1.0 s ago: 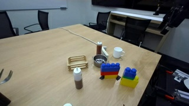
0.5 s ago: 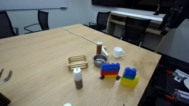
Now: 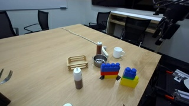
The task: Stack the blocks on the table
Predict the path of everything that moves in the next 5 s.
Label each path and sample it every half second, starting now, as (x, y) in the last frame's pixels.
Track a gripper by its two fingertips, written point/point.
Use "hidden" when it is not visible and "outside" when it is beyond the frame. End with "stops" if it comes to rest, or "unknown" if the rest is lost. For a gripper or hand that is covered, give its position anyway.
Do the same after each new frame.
blue, green and yellow block stack: (129, 78) (129, 78) (129, 78) (129, 78) (129, 78) (129, 78) (129, 78) (130, 78) (131, 76) (133, 70) (132, 56)
gripper: (153, 37)/(157, 44) (145, 50)/(149, 60) (144, 50)/(148, 60) (139, 54)/(142, 64) (130, 63)/(133, 73) (128, 68)/(132, 78) (128, 69)/(131, 78) (128, 72)/(129, 76) (129, 72)/(130, 76) (131, 67)/(132, 70) (132, 50)/(134, 54)

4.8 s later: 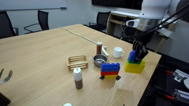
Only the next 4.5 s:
blue, green and yellow block stack: (135, 63) (126, 45) (120, 49) (117, 53) (117, 54) (117, 55) (116, 55) (115, 56) (115, 57) (115, 58)
gripper: (133, 58)/(135, 62) (126, 39)/(128, 43) (118, 44)/(121, 48) (115, 48)/(118, 51) (116, 49)/(118, 52) (116, 50)/(118, 53) (114, 50)/(115, 53) (113, 51)/(115, 55) (113, 53)/(115, 56) (113, 54)/(114, 57)

